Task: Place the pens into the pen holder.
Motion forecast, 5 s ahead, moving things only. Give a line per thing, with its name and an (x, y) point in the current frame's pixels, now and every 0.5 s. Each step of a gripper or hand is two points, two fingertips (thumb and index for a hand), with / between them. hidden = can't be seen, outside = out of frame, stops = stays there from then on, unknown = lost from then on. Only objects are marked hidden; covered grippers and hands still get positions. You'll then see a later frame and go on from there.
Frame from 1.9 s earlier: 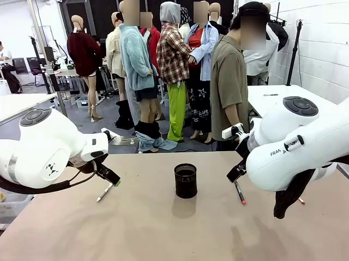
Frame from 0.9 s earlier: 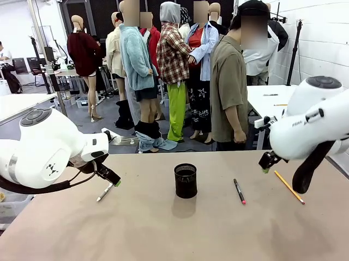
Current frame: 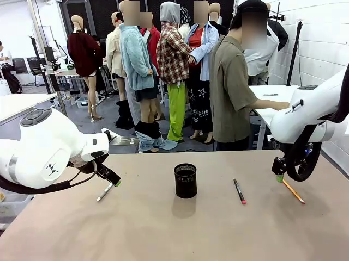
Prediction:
yellow pencil: (289, 187) (289, 187) (288, 188) (287, 189) (287, 189) (287, 189) (287, 189) (287, 189) (286, 189) (283, 190) (274, 184)
yellow pencil: hidden hidden hidden hidden hidden hidden hidden (269, 95) (264, 87) (260, 82) (259, 80)
hand on the left: (289, 105)/(293, 107) (288, 109)/(292, 111) (275, 99)/(278, 102) (263, 90)/(264, 93) (266, 97)/(268, 100) (279, 100)/(282, 103) (281, 101)/(284, 104) (270, 97)/(273, 100) (262, 87)/(263, 89) (261, 82)/(263, 85) (263, 86)/(266, 88)
hand on the right: outside outside outside (260, 85)/(263, 88) (257, 81)/(259, 84) outside (256, 80)/(257, 83) stops
robot's right gripper: (301, 176)/(280, 181) (296, 181)/(278, 187) (291, 186)/(283, 188) (285, 187)/(285, 187) (283, 180)/(283, 180) (290, 181)/(286, 182) (291, 182)/(278, 187) (290, 185)/(273, 191) (285, 187)/(274, 191) (281, 189)/(279, 190) (274, 186)/(273, 187)

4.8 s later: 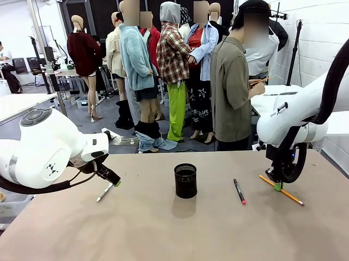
yellow pencil: (281, 190) (264, 174) (239, 163) (210, 153) (181, 144) (176, 150) (177, 160) (178, 169) stops
black pen with blue end: (256, 83) (256, 80) hidden hidden hidden hidden hidden hidden hidden hidden (203, 113)
hand on the left: (262, 83)/(264, 85) (265, 90)/(268, 93) outside outside outside outside outside (254, 88)/(256, 91) (248, 91)/(251, 94) (230, 98)/(232, 102) (209, 109)/(210, 113)
hand on the right: (258, 80)/(261, 82) (256, 79)/(258, 82) outside outside outside outside outside (250, 85)/(254, 89) (246, 88)/(248, 93) (228, 96)/(229, 101) (211, 108)/(210, 112)
robot's right gripper: (279, 189)/(278, 189) (266, 176)/(265, 176) (229, 147)/(229, 147) (190, 131)/(190, 132) (174, 140)/(174, 141) (177, 152)/(177, 153) (179, 158)/(178, 160) (198, 149)/(195, 156) (245, 142)/(237, 150) (255, 162)/(245, 170) (248, 172)/(236, 179)

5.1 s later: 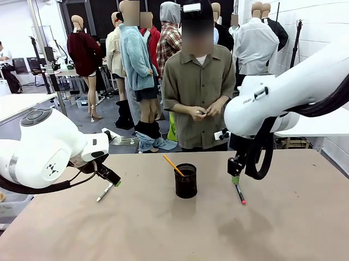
black pen with red end: (239, 191) (239, 191) (239, 191) (239, 191) (239, 191) (237, 187) (233, 180) (236, 174) (247, 166) (282, 162) (293, 155)
yellow pencil: hidden (197, 121) (191, 123) (183, 127) (182, 129) (184, 128) (192, 127) (193, 132) (186, 142) (185, 163) (183, 174)
black pen with blue end: (203, 113) (201, 119) (193, 123) (185, 127) (184, 129) (187, 128) (195, 128) (197, 133) (189, 144) (188, 166) (186, 180)
gray marker: hidden (200, 122) (193, 124) (186, 128) (185, 129) (188, 129) (196, 129) (197, 134) (189, 147) (186, 167) (186, 178)
hand on the left: (204, 111)/(206, 115) (201, 117)/(202, 121) (192, 121)/(194, 126) (185, 125)/(187, 130) (184, 127)/(186, 132) (188, 126)/(190, 131) (195, 125)/(197, 130) (194, 127)/(197, 133) (185, 134)/(190, 141) (184, 156)/(191, 160) (181, 157)/(189, 156)
hand on the right: (208, 110)/(207, 115) (205, 118)/(204, 123) (197, 123)/(196, 128) (190, 126)/(188, 131) (189, 128)/(187, 133) (192, 128)/(191, 133) (200, 128)/(198, 134) (206, 129)/(204, 136) (208, 132)/(208, 137) stops
robot's right gripper: (248, 175)/(235, 181) (244, 187)/(231, 194) (243, 189)/(230, 194) (242, 189)/(232, 193) (238, 190)/(236, 191) (237, 189)/(235, 190) (231, 178)/(231, 179) (227, 176)/(227, 178) (226, 168)/(227, 170) (289, 158)/(290, 160) (296, 158)/(297, 159)

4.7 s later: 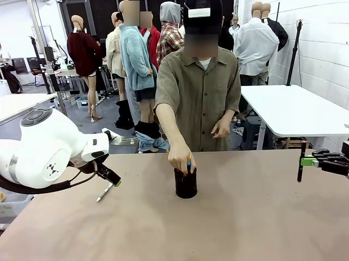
black pen with red end: (302, 162) (287, 151) (256, 145) (225, 139) (200, 136) (192, 140) (185, 147) (183, 153) (183, 160) (184, 168) (184, 177)
hand on the left: (185, 168)/(193, 171) (179, 149)/(186, 146) (169, 151)/(173, 151) (159, 153)/(160, 156) (152, 155)/(150, 160) (156, 155)/(155, 161) (163, 157)/(161, 162) (164, 157)/(163, 163) outside outside outside
hand on the right: (212, 133)/(213, 138) (207, 133)/(208, 138) (199, 135)/(201, 139) (192, 136)/(193, 141) (186, 138)/(187, 143) (196, 141)/(197, 146) outside outside outside outside outside
robot's right gripper: (300, 160)/(302, 162) (284, 147)/(285, 148) (241, 128)/(241, 129) (202, 134)/(202, 135) (199, 134)/(199, 135) (190, 140)/(190, 141) (184, 147)/(184, 148) (181, 151)/(181, 152) (180, 154)/(180, 156) (183, 150)/(186, 157) (217, 142)/(219, 148)

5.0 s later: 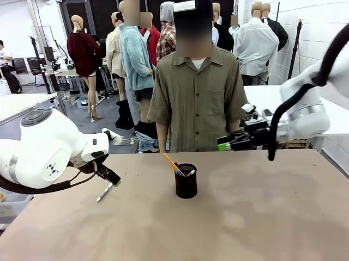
white pen with gray grip: (106, 190) (106, 190) (106, 190) (106, 190) (106, 190) (106, 190) (106, 190) (108, 190) (109, 189) (114, 177) (131, 149)
robot's left gripper: (118, 184)/(102, 173) (118, 184)/(102, 173) (116, 184)/(100, 174) (115, 182)/(98, 176) (118, 185)/(100, 180) (119, 187)/(102, 183) (119, 189)/(105, 185) (115, 189)/(108, 188) (113, 189)/(111, 189) (115, 175)/(113, 174) (134, 148)/(133, 147)
robot's right gripper: (217, 142)/(219, 148) (241, 145)/(236, 145) (248, 150)/(241, 148) stops

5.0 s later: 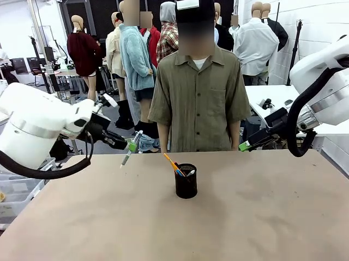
white pen with gray grip: (131, 149) (143, 132) (159, 132) (176, 131) (187, 136) (191, 144) (192, 151) (190, 160) (185, 172) stops
robot's left gripper: (134, 148)/(133, 147) (146, 132)/(146, 131) (160, 128)/(159, 127) (178, 130)/(178, 129) (191, 135)/(191, 133) (194, 145)/(194, 144) (195, 152)/(195, 151) (194, 155)/(194, 153) (193, 156)/(194, 153) (189, 153)/(191, 146) (164, 133)/(167, 126)

